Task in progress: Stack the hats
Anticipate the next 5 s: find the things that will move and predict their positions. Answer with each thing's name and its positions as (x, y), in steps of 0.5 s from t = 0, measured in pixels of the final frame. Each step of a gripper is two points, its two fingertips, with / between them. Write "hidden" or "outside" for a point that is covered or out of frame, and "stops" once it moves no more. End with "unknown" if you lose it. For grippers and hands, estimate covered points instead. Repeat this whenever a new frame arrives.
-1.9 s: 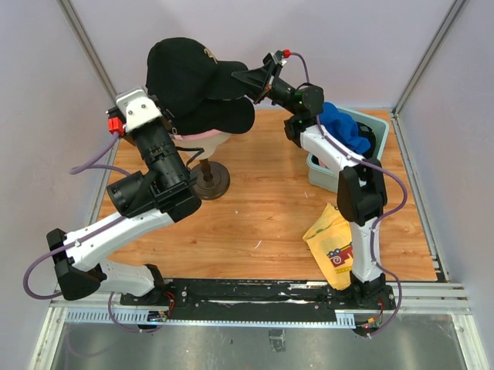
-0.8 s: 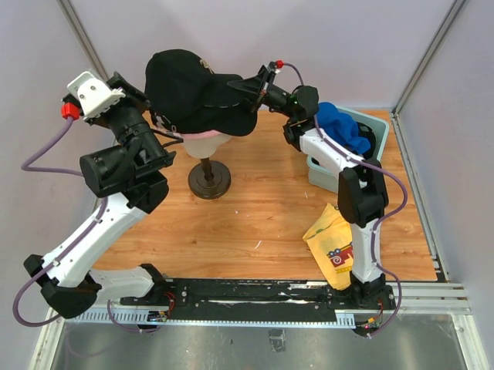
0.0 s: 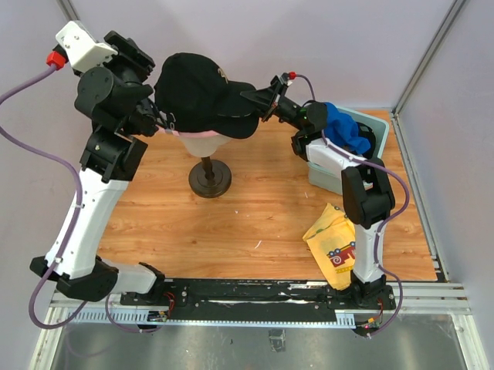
robot's left gripper: (112, 53)/(129, 38) (127, 76)/(136, 63) (146, 92)/(150, 84) (150, 97)/(153, 90) (155, 98)/(158, 92) (156, 96)/(157, 93) (156, 95)/(156, 95) (154, 97)/(154, 97) (149, 102)/(149, 102) (149, 110)/(149, 110) (147, 107)/(151, 102)
robot's right gripper: (240, 96)/(240, 96) (241, 96)/(241, 97) (241, 96)/(241, 97) (243, 96)/(243, 97) (243, 96)/(243, 96) (241, 95)/(241, 95) (239, 98)/(239, 98) (239, 100)/(239, 101) (238, 103)/(237, 105) (240, 108)/(240, 108) (241, 108)/(240, 109)

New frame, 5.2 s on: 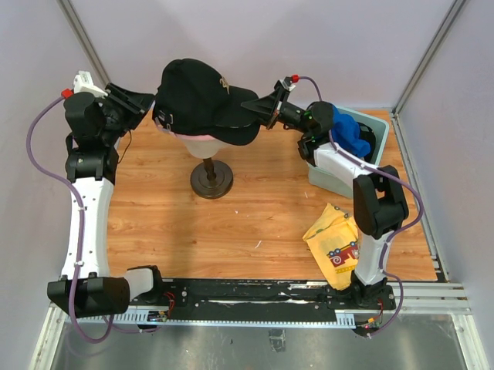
robot's left gripper: (147, 102)/(152, 95) (154, 98)/(159, 92) (152, 98)/(157, 91) (148, 103)/(154, 94) (156, 97)/(158, 94) (156, 97)/(156, 97) (153, 101)/(153, 101) (153, 102)/(153, 102) (155, 102)/(155, 102) stops
robot's right gripper: (240, 108)/(240, 108) (240, 107)/(240, 108) (240, 107)/(240, 107) (240, 108)/(240, 108) (239, 106)/(239, 107) (239, 107)/(239, 107) (241, 111)/(241, 112) (241, 114)/(240, 114) (242, 119)/(242, 119) (247, 116)/(247, 120) (256, 115)/(256, 120)

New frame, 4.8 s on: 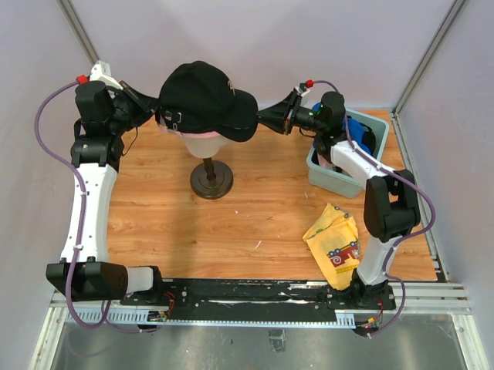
blue cap: (340, 134) (340, 134) (340, 134) (340, 134) (340, 134) (340, 134) (340, 134) (340, 134) (340, 134) (340, 134) (357, 128)
robot's left gripper: (158, 101)/(158, 101) (157, 101)/(157, 101) (152, 106)/(157, 101) (148, 108)/(155, 101) (141, 103)/(151, 93) (117, 94)/(125, 84) (149, 56)/(157, 51) (204, 59)/(214, 56) (219, 59)/(230, 58) (220, 56)/(231, 55) (233, 54)/(245, 53)
robot's right gripper: (256, 116)/(256, 121) (256, 115)/(257, 120) (257, 118)/(259, 122) (259, 118)/(261, 123) (260, 119)/(263, 123) (272, 104)/(277, 108) (344, 108)/(356, 113) (355, 133)/(370, 141) (352, 129)/(365, 137) (354, 129)/(357, 131) (364, 109)/(367, 110)

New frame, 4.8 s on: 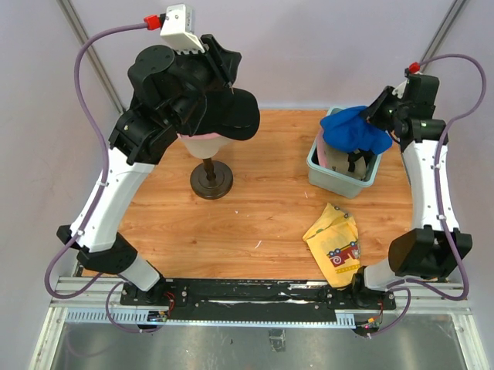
blue cap: (356, 130) (358, 123) (359, 87) (349, 73) (334, 72) (324, 82) (312, 93) (303, 97) (306, 93) (309, 90) (302, 91)
robot's left gripper: (228, 54)/(239, 53) (245, 54)/(258, 54) (285, 85)/(299, 89) (306, 109)/(319, 117) (306, 99)/(323, 107) (300, 88)/(315, 93) (293, 82)/(293, 82) (289, 58)/(289, 58) (285, 54)/(285, 54) (298, 48)/(298, 48) (284, 47)/(284, 47)
robot's right gripper: (361, 114)/(364, 116) (363, 103)/(365, 105) (371, 59)/(372, 62) (357, 39)/(357, 42) (336, 40)/(337, 43) (329, 46)/(330, 48) (328, 61)/(329, 63) (328, 64)/(329, 68) (320, 86)/(320, 92) (308, 80)/(292, 88) (297, 102)/(277, 109)

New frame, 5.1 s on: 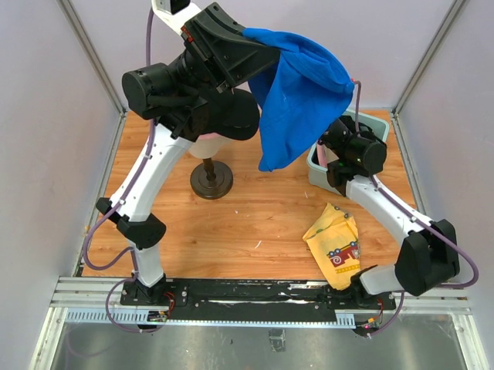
blue cap: (299, 92) (297, 93) (294, 93) (261, 87) (228, 82) (205, 75) (196, 71) (189, 67) (198, 52) (194, 55) (182, 80)
robot's left gripper: (283, 47)/(283, 47) (280, 49)/(280, 49) (274, 47)/(274, 47) (263, 43)/(263, 43) (197, 41)/(197, 41) (153, 47)/(153, 47) (138, 51)/(138, 51) (137, 66)/(137, 66) (109, 64)/(116, 55) (112, 71)/(120, 61) (114, 72)/(122, 61)
robot's right gripper: (293, 103)/(273, 110) (279, 112)/(258, 120) (274, 120)/(250, 128) (266, 121)/(261, 123) (265, 106)/(265, 107) (248, 64)/(247, 64) (233, 49)/(233, 50) (232, 48)/(232, 49) (259, 26)/(259, 27) (246, 32)/(246, 32) (225, 60)/(225, 60)

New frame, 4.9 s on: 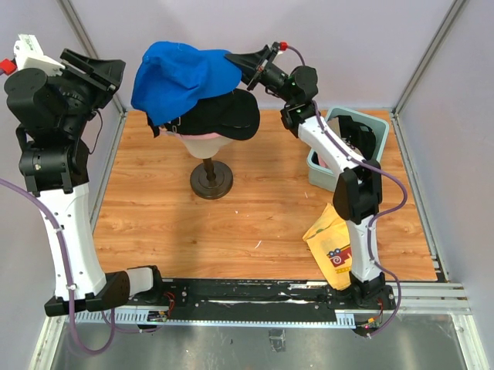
blue cap: (181, 79) (186, 82) (199, 75) (203, 84) (207, 91) (210, 94) (211, 96) (211, 96) stops
robot's left gripper: (113, 71)/(121, 61) (125, 77)/(133, 67) (133, 83)/(139, 75) (138, 84)/(145, 75) (140, 97)/(146, 90) (144, 105)/(150, 98) (149, 105)/(155, 97) (153, 100)/(157, 96) (155, 98)/(156, 98) (155, 100)/(155, 100) (155, 102)/(155, 102)
robot's right gripper: (225, 56)/(225, 57) (230, 58)/(230, 58) (248, 57)/(248, 57) (254, 72)/(254, 72) (257, 85)/(256, 85) (260, 89)/(260, 89) (260, 95)/(260, 95) (260, 97)/(260, 98) (260, 99)/(259, 101) (259, 102)/(259, 103) (259, 105)/(259, 107)

